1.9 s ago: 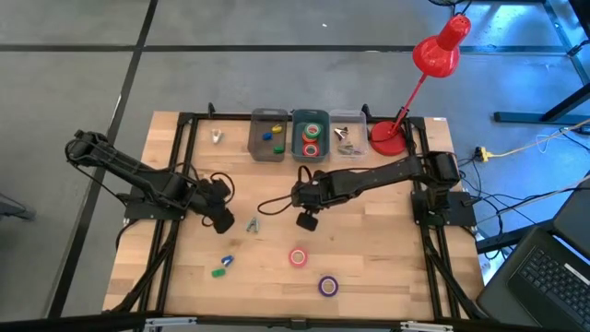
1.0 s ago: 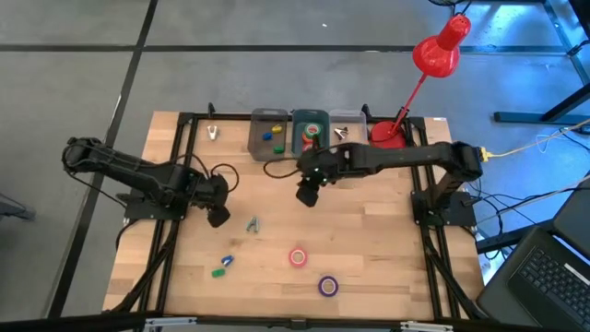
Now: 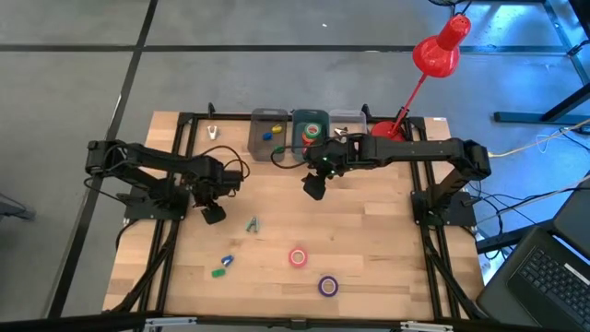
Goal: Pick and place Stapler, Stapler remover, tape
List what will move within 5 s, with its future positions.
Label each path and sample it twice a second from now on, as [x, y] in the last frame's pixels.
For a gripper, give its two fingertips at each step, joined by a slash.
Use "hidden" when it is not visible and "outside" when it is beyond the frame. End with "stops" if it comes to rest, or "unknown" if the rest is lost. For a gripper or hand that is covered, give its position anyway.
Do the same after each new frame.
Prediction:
pink staple remover: hidden [200, 203] [200, 203] hidden hidden hidden hidden hidden hidden [261, 168] [272, 163]
robot's left gripper: [202, 206]/[207, 216] [206, 203]/[210, 213] [198, 194]/[205, 209] [196, 195]/[203, 211] [190, 203]/[197, 218] [194, 205]/[200, 217] [195, 204]/[200, 216] [197, 206]/[199, 210] [232, 191]/[235, 195] [266, 176]/[268, 179] [288, 169]/[289, 173]
robot's right gripper: [303, 181]/[309, 168] [309, 183]/[315, 170] [309, 183]/[314, 170] [310, 184]/[316, 171] [310, 184]/[316, 171] [308, 183]/[313, 170] [305, 182]/[311, 169] [305, 182]/[310, 169] [304, 177]/[310, 164] [305, 170]/[311, 156] [302, 168]/[307, 155]

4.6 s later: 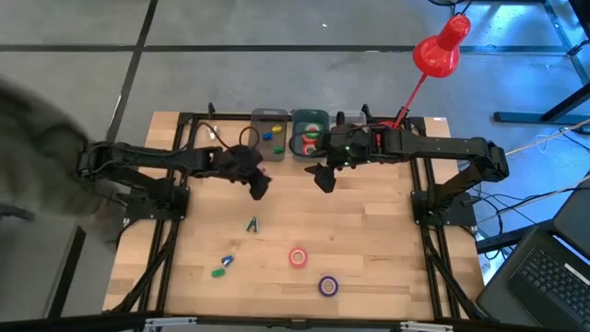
pink staple remover: [261, 168] [273, 162] [284, 158] [290, 159] [297, 153] [300, 153] [302, 156] [299, 156] [298, 155] [298, 152] [297, 149]
robot's left gripper: [269, 176]/[271, 180] [290, 167]/[291, 171] [295, 162]/[295, 166] [303, 163]/[302, 167] [312, 160]/[311, 164] [312, 160]/[311, 164] [312, 161]/[310, 165] [311, 160]/[310, 164] [311, 159]/[310, 163] stops
robot's right gripper: [305, 170]/[311, 156] [300, 169]/[305, 155] [293, 165]/[297, 151] [292, 165]/[295, 151] [293, 165]/[297, 150] [294, 166]/[298, 152] [293, 166]/[295, 152] [295, 158]/[298, 143] [300, 153]/[305, 139] [300, 158]/[303, 144] [298, 157]/[301, 143]

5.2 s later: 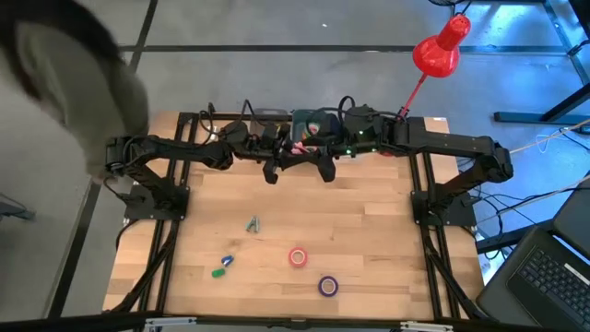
pink staple remover: [297, 148] [297, 145] [297, 146] [298, 146] [300, 144] [302, 142] hidden hidden hidden hidden [339, 134]
robot's left gripper: [311, 154]/[309, 158] [311, 151]/[309, 155] [310, 153]/[309, 157] [311, 153]/[310, 157] [311, 153]/[309, 157] [313, 148]/[311, 163] [299, 170]/[303, 183] [298, 173]/[303, 184] [297, 172]/[303, 182] [294, 175]/[300, 186] [292, 189]/[293, 206]
robot's right gripper: [298, 156]/[300, 144] [296, 153]/[298, 144] [295, 154]/[297, 146] [293, 155]/[295, 144] [293, 151]/[294, 146] [293, 150]/[295, 144] [338, 133]/[341, 128] [345, 136]/[348, 133] [339, 133]/[346, 126] [344, 170]/[348, 161] [348, 201]/[354, 191]

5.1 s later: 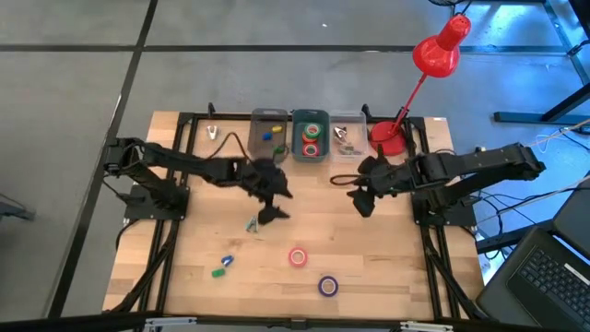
pink tape roll: [298, 257] [298, 257] [298, 257] [298, 257] [297, 257] [297, 256] [301, 214] [307, 144] [310, 132] [310, 143] [311, 147]
robot's left gripper: [292, 198]/[290, 217] [299, 232]/[302, 250] [300, 238]/[305, 258] [297, 241]/[301, 261] [292, 231]/[298, 250] [293, 236]/[296, 250] [296, 236]/[297, 238] [306, 141]/[307, 142] [309, 125]/[309, 126] [309, 144]/[310, 145] [314, 133]/[316, 145]
robot's right gripper: [348, 194]/[354, 185] [353, 184]/[360, 175] [354, 185]/[360, 174] [355, 186]/[361, 176] [356, 187]/[362, 176] [356, 187]/[362, 176] [357, 185]/[363, 175] [362, 170]/[371, 163] [364, 163]/[373, 156] [365, 157]/[375, 151] [365, 158]/[375, 152]

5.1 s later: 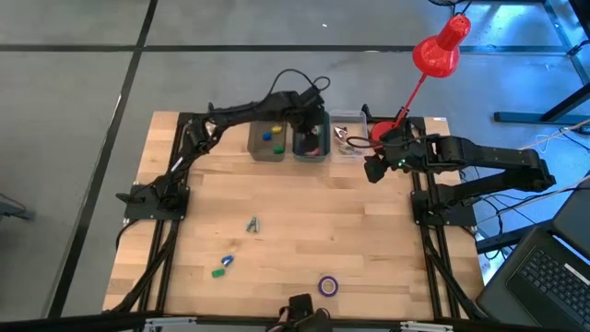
blue mini stapler: [227, 261] [227, 261] [227, 261] [227, 261] hidden hidden hidden [233, 247] [247, 202] [262, 158] [269, 134]
robot's left gripper: [314, 129]/[317, 142] [288, 157]/[292, 171] [263, 181]/[266, 195] [221, 218]/[227, 227] [220, 252]/[225, 261] [225, 257]/[229, 267] [227, 255]/[231, 264] [229, 258]/[230, 260] [240, 227]/[241, 229] [263, 141]/[264, 142] [269, 143]/[270, 145]

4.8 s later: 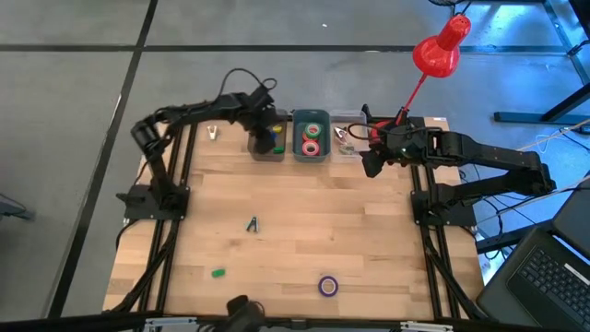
blue mini stapler: [270, 131] [266, 138] hidden hidden hidden hidden [270, 146] stops
robot's left gripper: [270, 139]/[271, 140] [262, 145]/[263, 147] [261, 149]/[261, 150] [261, 147]/[262, 149] [269, 133]/[274, 145] [258, 142]/[264, 154] [214, 143]/[229, 146] [206, 141]/[221, 142] [205, 137]/[220, 138] stops

